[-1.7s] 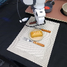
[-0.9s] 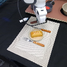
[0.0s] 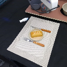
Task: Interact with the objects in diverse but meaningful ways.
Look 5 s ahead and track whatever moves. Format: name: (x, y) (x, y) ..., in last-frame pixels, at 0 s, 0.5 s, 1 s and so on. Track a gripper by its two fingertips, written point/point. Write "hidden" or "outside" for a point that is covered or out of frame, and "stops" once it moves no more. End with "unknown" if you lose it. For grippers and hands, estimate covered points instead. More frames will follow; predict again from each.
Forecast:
brown toy sausage: (44, 12) (46, 7) (47, 2) (47, 0) (48, 1) (48, 2) (47, 6) (47, 8) stops
gripper: (48, 11)/(47, 10) (51, 5)/(50, 4) outside outside outside outside (51, 0)/outside (52, 2)/outside outside outside outside

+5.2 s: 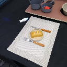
white and blue toy fish: (24, 20) (24, 20) (24, 20) (24, 20) (24, 20) (24, 20) (24, 20) (24, 20) (24, 21) (24, 21) (27, 18)
gripper: outside (41, 2)/outside (37, 7)/(34, 3) (34, 12)/(31, 7) (30, 16)/(29, 11) (28, 18)/(26, 13) (26, 19)/(25, 14) (25, 22)/(24, 17) (25, 23)/(25, 20) (25, 22)/(24, 20) (28, 18)/(28, 17)

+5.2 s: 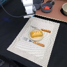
white and blue toy fish: (29, 16) (34, 12) (37, 11) (41, 8) (45, 3) (48, 1) (49, 0) (49, 1) (48, 4) (47, 6) (47, 6)
gripper: (30, 16)/(30, 14) (35, 12)/(34, 11) (39, 11)/(38, 9) (42, 8)/(41, 7) (47, 2)/(46, 0) outside outside (52, 1)/outside (52, 2)/(50, 0) (53, 4)/outside outside

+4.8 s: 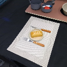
gripper: outside outside outside outside (47, 8)/(46, 3) (42, 21)/(43, 14) (37, 32)/(39, 24) (38, 34)/(37, 26) (38, 35)/(36, 27) (37, 37)/(36, 29) (37, 37)/(36, 30)

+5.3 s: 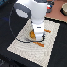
yellow pastry with white stripes: (37, 34) (37, 32) (38, 31) (35, 31) (31, 33) (26, 38) (21, 43) (20, 47) (21, 48) (21, 49) (21, 49)
gripper: (37, 36)/(36, 31) (37, 35)/(37, 31) (39, 32)/(37, 28) (37, 32)/(34, 28) (33, 34)/(30, 29) (26, 38)/(25, 32) (19, 44)/(21, 38) (17, 49)/(20, 43) (19, 49)/(22, 44) (20, 49)/(24, 39) (26, 39)/(29, 30)

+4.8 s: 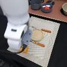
gripper: (22, 44)/(26, 34) (33, 33)/(35, 24) (41, 25)/(41, 17) (46, 19)/(44, 12) (48, 14)/(45, 8) (49, 9)/(46, 4) (49, 6)/(48, 0) (47, 4)/outside (46, 3)/outside (43, 4)/(49, 1) (41, 4)/(47, 2)

